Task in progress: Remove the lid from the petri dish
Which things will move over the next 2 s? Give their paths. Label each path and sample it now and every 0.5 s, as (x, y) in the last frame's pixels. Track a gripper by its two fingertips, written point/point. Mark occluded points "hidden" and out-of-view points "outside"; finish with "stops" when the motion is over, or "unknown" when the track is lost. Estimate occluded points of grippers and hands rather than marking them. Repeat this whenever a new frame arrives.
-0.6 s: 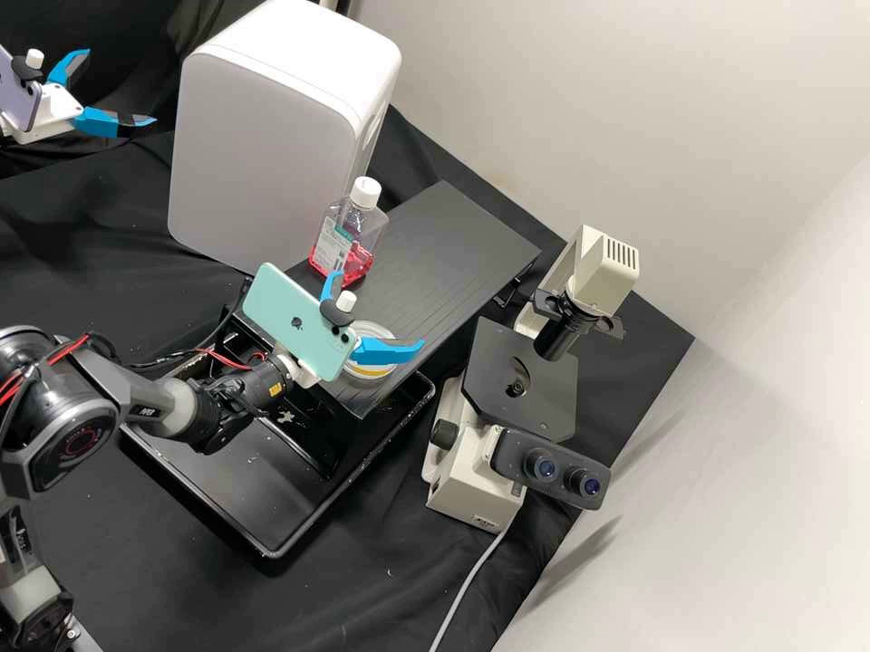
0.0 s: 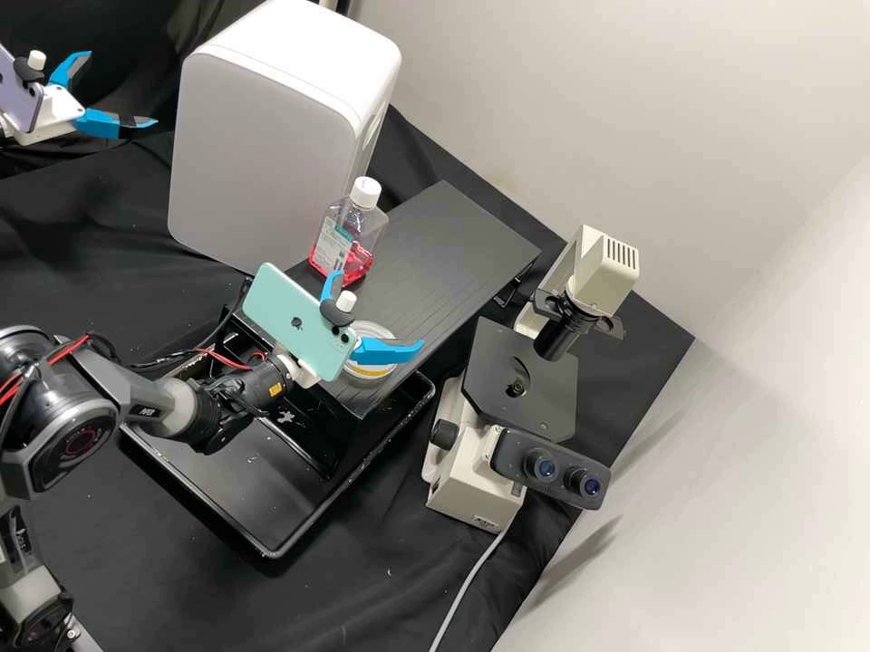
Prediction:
robot's left gripper: (151, 124)/(87, 60) (196, 162)/(148, 94) (198, 199)/(166, 132) (194, 248)/(174, 178) (181, 289)/(171, 212)

